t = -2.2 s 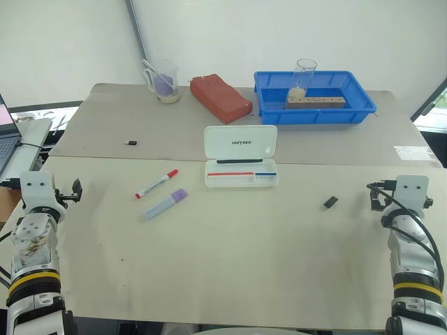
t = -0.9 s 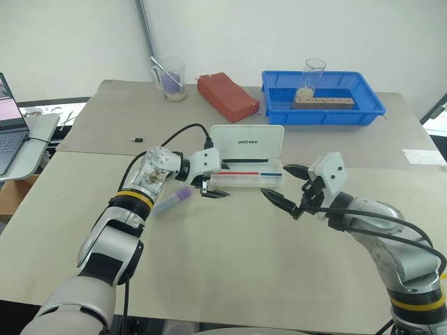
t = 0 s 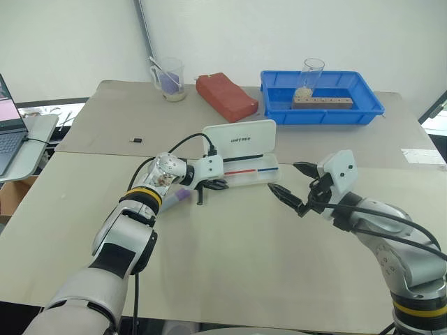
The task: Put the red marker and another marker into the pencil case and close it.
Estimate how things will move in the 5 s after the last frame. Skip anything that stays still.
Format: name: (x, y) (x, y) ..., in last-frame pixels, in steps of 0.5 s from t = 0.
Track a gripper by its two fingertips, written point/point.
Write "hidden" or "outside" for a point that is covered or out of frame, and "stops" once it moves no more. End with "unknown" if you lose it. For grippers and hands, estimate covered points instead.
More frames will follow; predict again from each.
white plastic pencil case: (241, 154) (244, 167) (244, 188) (243, 196) stops
white marker with red cap: hidden hidden (161, 183) (161, 183) (161, 183) (161, 183) (161, 183) (161, 183) (160, 181) (180, 179) (223, 185)
left gripper: (228, 187)/(227, 182) (227, 200)/(226, 195) (223, 222)/(222, 218) (222, 233)/(222, 224) (212, 240)/(215, 217) (184, 225)/(180, 194) (165, 198)/(150, 175) (168, 193)/(151, 174) (162, 185)/(150, 173) (176, 184)/(173, 178) (215, 190)/(214, 182)
right gripper: (267, 184)/(293, 164) (265, 194)/(287, 170) (263, 217)/(279, 188) (265, 224)/(279, 194) (265, 226)/(279, 195) (260, 218)/(271, 186) (245, 210)/(255, 173) (236, 207)/(246, 169) (234, 202)/(244, 164) (246, 207)/(257, 172) (265, 215)/(279, 184)

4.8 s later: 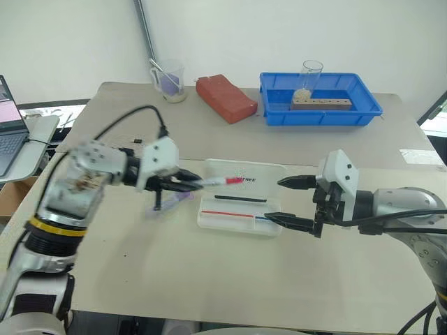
white marker with red cap: (213, 182) (239, 191) (236, 204) stops
purple highlighter marker: (168, 202) (168, 202) (168, 202) (168, 202) (168, 202) (172, 201) (165, 199) (202, 174) (222, 213) (225, 216) (228, 220)
left gripper: (203, 187)/(202, 179) (233, 194)/(232, 187) (230, 207)/(229, 200) (225, 200)/(223, 185) (210, 184)/(205, 150) (182, 207)/(166, 185) (175, 200)/(168, 191) (212, 181)/(210, 167) (228, 221)/(229, 208) (231, 222)/(231, 209) (232, 227)/(233, 209)
right gripper: (264, 214)/(277, 183) (266, 216)/(281, 186) (266, 219)/(282, 188) (263, 215)/(279, 184) (258, 211)/(272, 179) (237, 216)/(245, 179) (240, 214)/(250, 177) (261, 224)/(272, 190) (262, 224)/(275, 190) (262, 227)/(275, 193) (263, 228)/(276, 194)

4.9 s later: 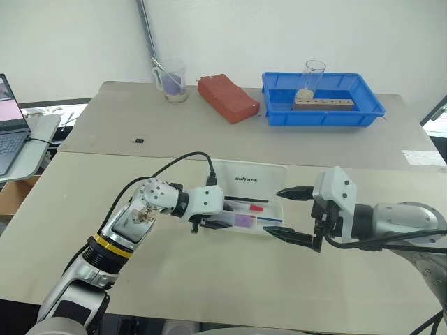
small black eraser: hidden hidden (337, 204) (337, 204) (337, 204) (337, 204) (337, 204) (337, 204) (335, 206) (331, 207) (272, 221)
left gripper: (233, 225)/(233, 211) (231, 234)/(233, 202) (230, 194)/(231, 156) (245, 213)/(249, 172) (243, 213)/(247, 173) (242, 213)/(246, 173) (243, 213)/(247, 173) (243, 213)/(247, 173) (242, 214)/(245, 173) (240, 215)/(243, 174) (215, 244)/(217, 202)
right gripper: (263, 228)/(276, 194) (264, 228)/(277, 194) (313, 209)/(335, 188) (322, 213)/(344, 198) (322, 211)/(344, 197) (327, 211)/(347, 194) (331, 212)/(343, 192) (332, 220)/(334, 197) (332, 218)/(333, 201) (332, 213)/(333, 204) (274, 228)/(275, 219)

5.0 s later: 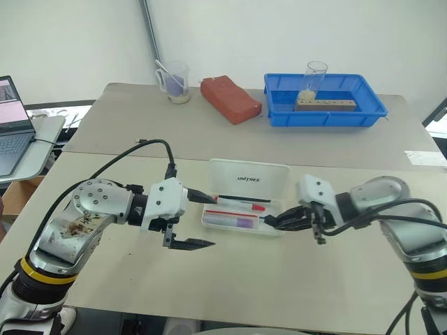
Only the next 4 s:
white plastic pencil case: (243, 198) (243, 198) (243, 198) (243, 198) (243, 200) (242, 206) (241, 212) stops
left gripper: (215, 244)/(217, 202) (217, 242)/(218, 201) (215, 241)/(217, 200) (211, 164)/(209, 147) (212, 145)/(210, 142) (215, 177)/(214, 174) (219, 209)/(218, 206) (204, 201)/(200, 185) (177, 200)/(168, 172)
right gripper: (274, 228)/(275, 219) (276, 228)/(277, 220) (276, 235)/(275, 212) (272, 207)/(284, 181) (269, 198)/(286, 171) (270, 206)/(287, 179) (271, 215)/(287, 187) (282, 216)/(297, 190) (294, 217)/(307, 191)

